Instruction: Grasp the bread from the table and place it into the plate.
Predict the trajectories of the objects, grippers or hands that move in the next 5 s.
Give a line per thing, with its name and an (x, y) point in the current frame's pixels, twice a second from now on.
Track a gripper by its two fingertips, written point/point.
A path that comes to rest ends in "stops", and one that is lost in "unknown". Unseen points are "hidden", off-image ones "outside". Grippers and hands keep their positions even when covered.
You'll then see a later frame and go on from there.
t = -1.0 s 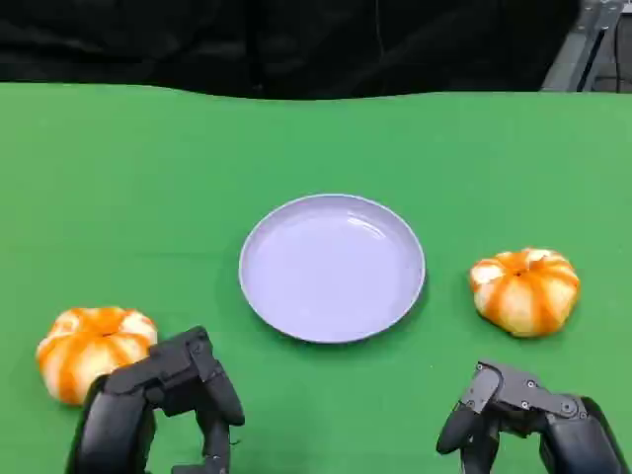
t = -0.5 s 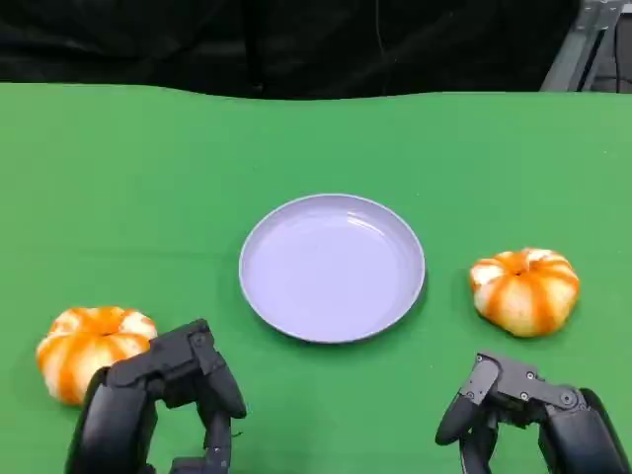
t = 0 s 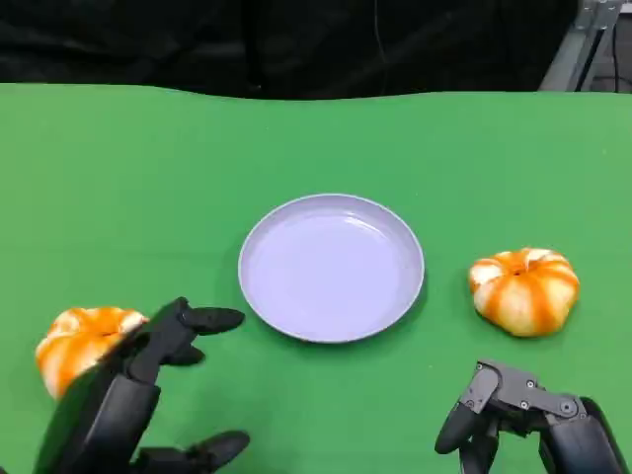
orange-striped bread bun: (97, 355) (97, 355) (97, 355) (97, 355) (93, 353) (97, 340) (109, 290) (139, 265) (249, 234) (305, 244) (323, 283)
left gripper: (247, 437)/(243, 317) (185, 425)/(189, 287) (133, 392)/(136, 284) (118, 393)/(133, 295) (99, 385)/(111, 318) (111, 359)/(121, 312) (134, 309)/(144, 266) (162, 286)/(180, 244) (266, 262)/(292, 219) (312, 273)/(351, 225) (315, 305)/(350, 211)
right gripper: (475, 472)/(439, 449) (474, 470)/(436, 440) (468, 472)/(433, 442) (466, 472)/(432, 441) (466, 472)/(432, 445) (466, 472)/(431, 446) (465, 472)/(431, 446) (464, 472)/(430, 447) (458, 472)/(425, 451) stops

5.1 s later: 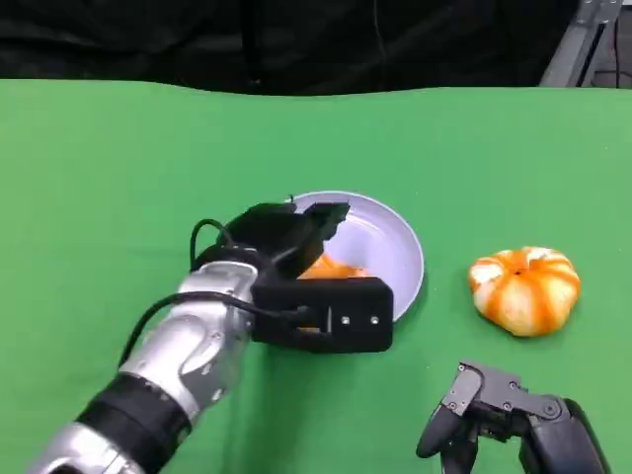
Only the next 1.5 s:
left gripper: (314, 312)/(348, 207) (271, 322)/(322, 222) (239, 339)/(274, 304) (200, 400)/(232, 396)

